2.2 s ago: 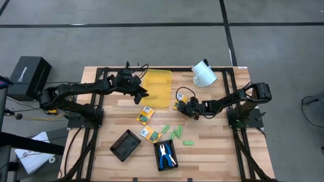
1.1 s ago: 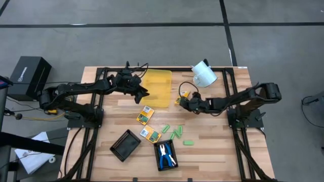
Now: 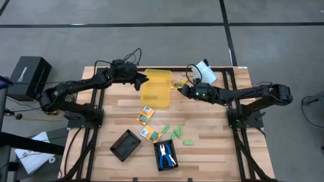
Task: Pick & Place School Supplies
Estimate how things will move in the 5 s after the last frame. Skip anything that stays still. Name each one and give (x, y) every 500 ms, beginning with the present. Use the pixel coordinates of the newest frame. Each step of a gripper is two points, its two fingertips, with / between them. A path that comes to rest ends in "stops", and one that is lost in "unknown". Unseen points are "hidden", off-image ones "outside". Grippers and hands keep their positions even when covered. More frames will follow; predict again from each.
yellow blister pack: (180, 83) (163, 84) (161, 89) (159, 95) stops
robot's left gripper: (147, 76)/(149, 79) (145, 73)/(147, 76) (145, 73)/(147, 76) (146, 74)/(148, 77) (146, 91)/(147, 93) (143, 110)/(145, 112) (138, 116)/(142, 118) (132, 121)/(136, 123) (133, 119)/(137, 121) stops
robot's right gripper: (177, 89)/(177, 89) (159, 91)/(159, 91) (151, 91)/(151, 91) (148, 88)/(151, 89) (161, 73)/(162, 72) (176, 72)/(177, 70) (178, 77)/(178, 74) (182, 76)/(182, 74) (182, 76)/(182, 74) stops

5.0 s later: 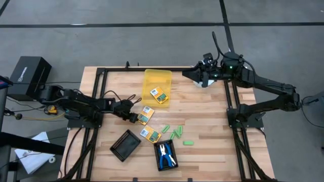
yellow blister pack: (145, 115) (147, 115) (148, 116) (149, 117) (150, 119) (149, 118) (151, 99) (154, 86) (162, 85) (164, 94) (164, 94)
robot's left gripper: (135, 119)/(139, 120) (140, 121)/(143, 122) (141, 122)/(142, 122) (144, 124)/(144, 124) (144, 125)/(144, 125) (144, 125)/(144, 125) (146, 104)/(146, 104) (153, 94)/(153, 94) (159, 90)/(159, 90) (158, 90)/(160, 89) (154, 95)/(153, 96)
robot's right gripper: (182, 74)/(182, 71) (182, 73)/(182, 71) (182, 73)/(182, 71) (182, 73)/(182, 71) (182, 73)/(182, 71) (183, 71)/(183, 69) (183, 68)/(183, 66) (183, 68)/(183, 66) (182, 70)/(182, 68) (183, 70)/(182, 68) (178, 86)/(178, 84)

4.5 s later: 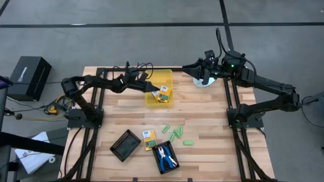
robot's left gripper: (158, 90)/(160, 89) (154, 95)/(153, 96) (149, 125)/(149, 127) (151, 139)/(152, 143) (148, 138)/(149, 144) (147, 144)/(148, 150) (149, 143)/(150, 149) (149, 147)/(150, 153) (150, 147)/(151, 153) (147, 143)/(148, 149) (147, 141)/(147, 142)
robot's right gripper: (183, 70)/(182, 68) (178, 86)/(178, 84) (169, 105)/(169, 102) (171, 105)/(170, 102) (171, 105)/(170, 103) (169, 107)/(168, 104) (169, 108)/(168, 105) (169, 108)/(168, 105) (169, 109)/(168, 106) (169, 107)/(167, 103) (169, 106)/(168, 103)

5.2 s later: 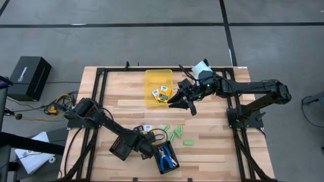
black plastic basket: (124, 144) (124, 144) (124, 144) (124, 144) (124, 144) (122, 143) (120, 142) (117, 141) (115, 141) (113, 141) (111, 142)
robot's left gripper: (148, 142)/(148, 142) (149, 135)/(150, 136) (155, 138)/(157, 137) (156, 140)/(157, 140) (162, 144)/(163, 144) (157, 147)/(158, 147) (149, 135)/(149, 135) (148, 138)/(149, 138) (143, 141)/(145, 141) (144, 144)/(145, 144) (143, 148)/(145, 147)

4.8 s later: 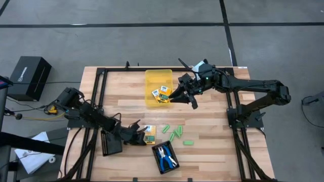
yellow blister pack: (149, 135) (149, 135) (149, 135) (149, 135) (149, 135) (149, 135) (150, 135) (151, 135) (153, 133) (154, 128) (157, 117)
robot's left gripper: (144, 146)/(146, 145) (142, 146)/(144, 146) (141, 146)/(143, 146) (151, 138)/(152, 138) (143, 144)/(143, 144) (139, 142)/(141, 142) (140, 138)/(144, 138) (146, 144)/(150, 144) (150, 141)/(150, 141) (155, 135)/(155, 135) (158, 119)/(158, 119)
robot's right gripper: (170, 101)/(169, 98) (171, 102)/(169, 99) (171, 99)/(170, 96) (172, 95)/(170, 92) (173, 96)/(171, 93) (173, 95)/(171, 92) (173, 96)/(171, 93) (173, 93)/(171, 90) (173, 92)/(171, 89) (173, 92)/(171, 89) (172, 88)/(171, 85)

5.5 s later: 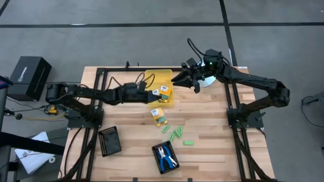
yellow blister pack: (159, 117) (159, 117) (159, 117) (161, 115) (163, 113) (168, 115) (171, 106) (171, 89) (158, 87) (160, 90) (160, 94)
robot's left gripper: (162, 98)/(162, 98) (159, 123)/(160, 123) (157, 128)/(161, 128) (158, 126)/(162, 126) (159, 119)/(161, 119) (165, 122)/(165, 122) (174, 118)/(174, 118) (169, 94)/(169, 94) (156, 95)/(156, 95) (156, 94)/(157, 94) (158, 90)/(159, 89)

